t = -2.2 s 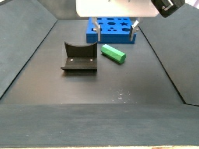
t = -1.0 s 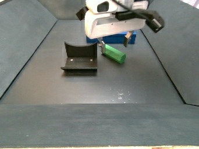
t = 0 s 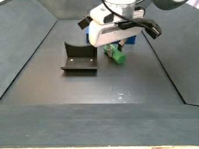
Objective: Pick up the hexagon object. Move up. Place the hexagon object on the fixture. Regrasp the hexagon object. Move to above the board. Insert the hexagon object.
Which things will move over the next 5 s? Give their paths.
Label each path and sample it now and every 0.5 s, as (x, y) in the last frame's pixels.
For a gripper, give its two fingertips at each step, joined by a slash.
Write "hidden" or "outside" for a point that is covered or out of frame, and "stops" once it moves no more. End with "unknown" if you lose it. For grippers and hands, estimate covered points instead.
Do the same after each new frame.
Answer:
green hexagonal peg: (114, 54) (114, 55) (114, 53) (113, 48) (114, 39) (116, 25) (113, 13) (107, 12) (100, 16) (94, 20) (86, 19)
gripper: (111, 55)/(118, 53) (111, 55)/(118, 53) (109, 56)/(117, 53) (109, 50)/(117, 47) (110, 40)/(118, 37) (111, 25)/(120, 23) (106, 8)/(118, 8) (98, 7)/(111, 7) (93, 17)/(106, 18) (85, 19)/(98, 19) (78, 19)/(91, 19)

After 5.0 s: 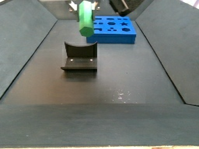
green hexagonal peg: (86, 19) (84, 29) (83, 39) (80, 48) (78, 53) stops
gripper: (78, 19)/(91, 19) (74, 22)/(86, 22) (75, 41)/(86, 41) (74, 54)/(85, 54) (68, 55)/(91, 55) (65, 42)/(90, 41) (62, 24)/(89, 23) (64, 7)/(91, 5) (65, 6)/(91, 3) stops

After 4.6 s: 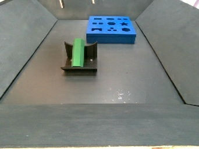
green hexagonal peg: (78, 53) (78, 53) (78, 53) (78, 53) (78, 53) (78, 53) (79, 52) (82, 50) (83, 41) (85, 21) (88, 1)
gripper: (65, 7)/(91, 4) (65, 6)/(92, 4) (65, 4)/(93, 3) (66, 7)/(93, 6) (70, 28)/(95, 25) (71, 42)/(94, 40) (71, 51)/(93, 49) (77, 50)/(87, 49) (78, 35)/(89, 35) (80, 14)/(92, 14) outside

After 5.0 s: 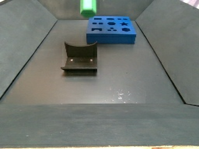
green hexagonal peg: (88, 1) hidden hidden hidden hidden hidden (121, 0) (120, 0) (120, 8) (123, 16) (127, 18)
gripper: outside outside outside outside outside outside outside outside (114, 5)/(122, 5) (119, 14)/(127, 15) (124, 15)/(132, 15)

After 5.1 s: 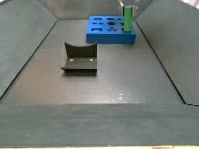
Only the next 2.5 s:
green hexagonal peg: (128, 19) (125, 20) (127, 21) (131, 26) (131, 28) (131, 29)
blue board with shaped holes: (111, 30) (111, 29) (112, 29) (114, 28) stops
gripper: (124, 15)/(132, 15) (121, 16)/(129, 17) (124, 18)/(131, 19) (128, 23)/(134, 25) (126, 25)/(133, 27) (128, 25)/(135, 27)

